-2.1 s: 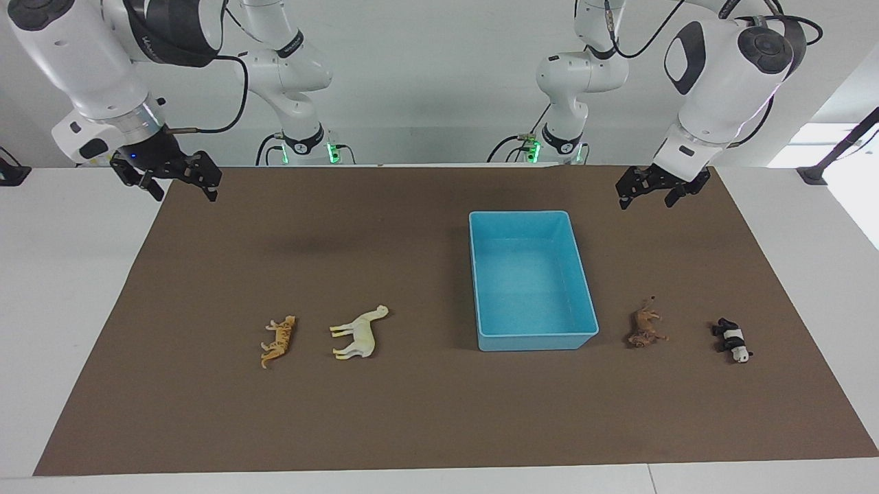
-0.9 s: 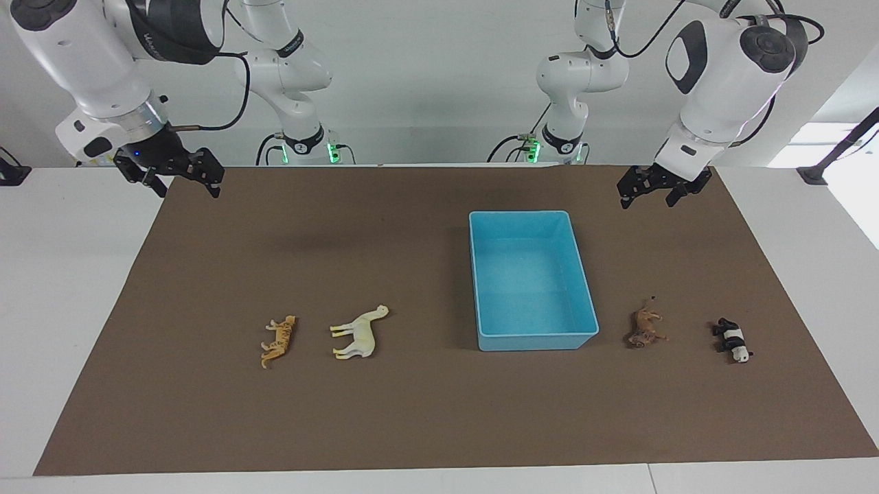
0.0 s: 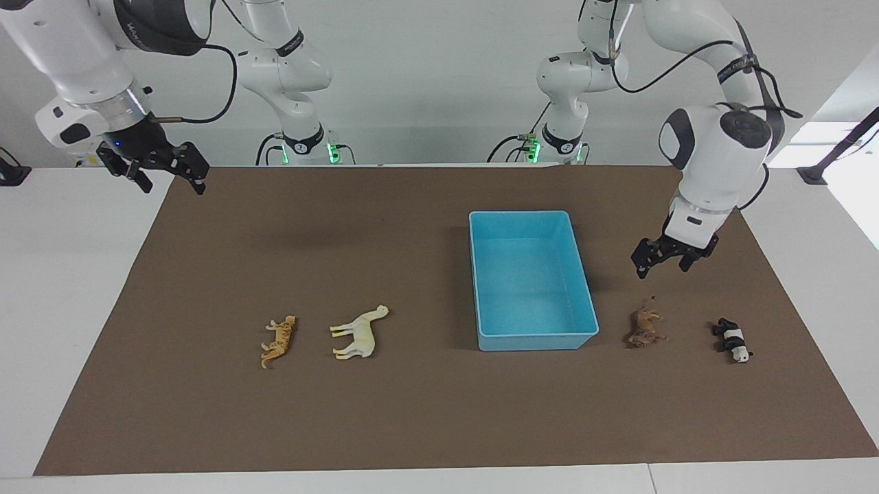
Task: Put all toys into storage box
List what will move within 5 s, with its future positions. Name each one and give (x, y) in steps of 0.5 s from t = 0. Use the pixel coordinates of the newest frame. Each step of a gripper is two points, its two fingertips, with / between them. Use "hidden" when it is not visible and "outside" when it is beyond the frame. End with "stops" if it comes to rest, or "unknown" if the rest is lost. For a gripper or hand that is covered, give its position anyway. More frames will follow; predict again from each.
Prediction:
cream toy horse: (360, 333) (360, 333) (360, 333) (360, 333) (360, 333) (360, 334) (360, 335) (360, 336) (351, 334) (341, 329) (327, 320)
brown toy lion: (646, 327) (646, 327) (646, 327) (646, 327) (649, 329) (655, 333) (655, 333) (655, 333) (658, 334) (670, 335) (676, 319)
robot's left gripper: (646, 275)/(685, 267) (644, 312)/(681, 307) (632, 315)/(669, 311) (627, 317)/(663, 313) (637, 319)/(656, 317) (647, 311)/(666, 308) (648, 308)/(678, 303) (634, 320)/(670, 314) (634, 322)/(667, 315) (648, 322)/(655, 320) (651, 323)/(656, 322)
robot's right gripper: (150, 190)/(199, 192) (229, 261)/(275, 261) (306, 311)/(348, 308) (331, 326)/(372, 321) (330, 333)/(371, 327) (337, 333)/(377, 326) (350, 340)/(383, 334) (355, 341)/(372, 338) (344, 336)/(363, 334) (331, 324)/(351, 322) (322, 318)/(342, 317)

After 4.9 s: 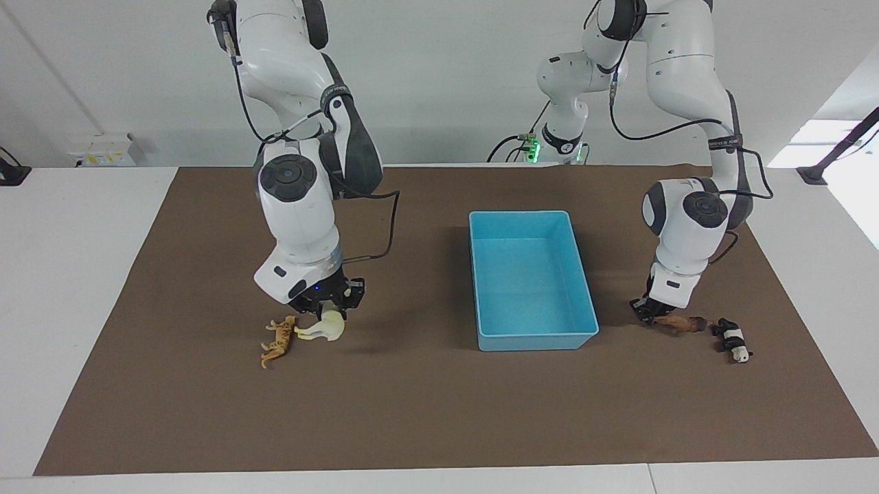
cream toy horse: (328, 321) (322, 315) (317, 304) (350, 286) (447, 257) (526, 261) (536, 269) stops
brown toy lion: (679, 322) (658, 298) (572, 281) (540, 311) (540, 317) stops
toy panda: (732, 340) (732, 340) (732, 340) (732, 340) (732, 340) (732, 340) (732, 340) (730, 342) (706, 334) (625, 303) (529, 295)
robot's left gripper: (651, 323)/(656, 322) (626, 302)/(631, 300) (526, 264)/(532, 261) (568, 266)/(602, 250) (706, 297)/(745, 285) (724, 332)/(763, 322) (717, 340)/(755, 332) (726, 343)/(742, 339) (711, 340)/(724, 334) (606, 297)/(618, 288) (542, 285)/(565, 269)
robot's right gripper: (322, 319)/(342, 317) (316, 311)/(337, 309) (311, 299)/(332, 297) (324, 293)/(345, 292) (454, 243)/(474, 240) (523, 266)/(540, 263) (505, 252)/(544, 251) (374, 285)/(422, 288) (275, 317)/(319, 325) (259, 331)/(299, 340) (259, 342)/(297, 350)

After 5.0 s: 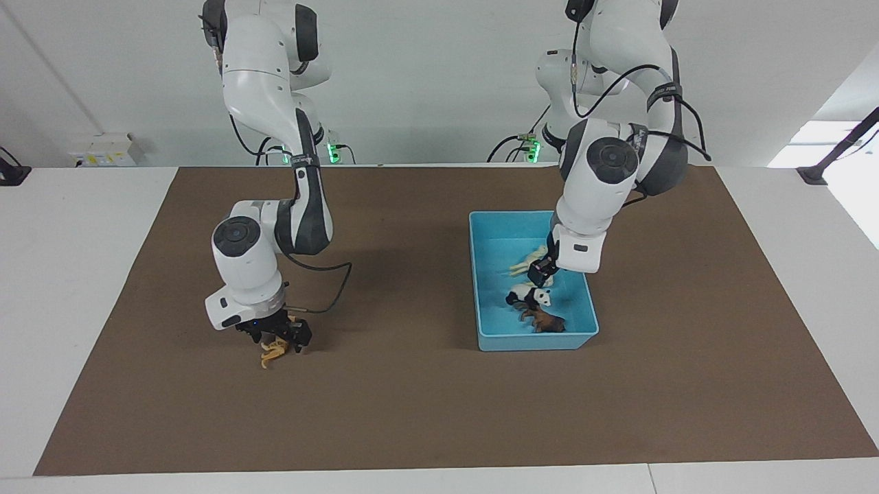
orange toy tiger: (279, 342) (282, 343) (288, 339) (496, 267) (520, 272) stops
robot's left gripper: (542, 285)/(565, 269) (611, 242)/(647, 227) (636, 220)/(677, 212) (625, 210)/(666, 204) (621, 212)/(662, 207) (614, 207)/(656, 203) (615, 207)/(658, 203) (614, 209)/(656, 205) (614, 209)/(656, 206) (621, 215)/(664, 212) (621, 200)/(666, 197)
robot's right gripper: (259, 342)/(297, 350) (271, 348)/(291, 353) (316, 322)/(340, 326) (489, 274)/(514, 270) (515, 262)/(555, 257) (435, 276)/(481, 278) (225, 325)/(274, 324) (171, 252)/(219, 255) (160, 199)/(209, 197) stops

